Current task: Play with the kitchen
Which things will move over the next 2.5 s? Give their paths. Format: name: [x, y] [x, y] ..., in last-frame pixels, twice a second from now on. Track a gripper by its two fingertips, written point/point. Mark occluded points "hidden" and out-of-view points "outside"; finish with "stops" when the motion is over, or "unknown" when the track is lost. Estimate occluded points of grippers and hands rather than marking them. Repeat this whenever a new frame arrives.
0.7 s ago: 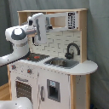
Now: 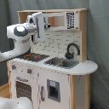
white toy microwave door: [59, 22] [59, 21] [60, 21] [61, 20] [61, 20] [62, 20]
gripper: [50, 26]/[50, 26] [50, 26]/[50, 26] [50, 26]/[50, 26] [51, 25]/[51, 25] [50, 24]/[50, 24] [51, 24]/[51, 24]

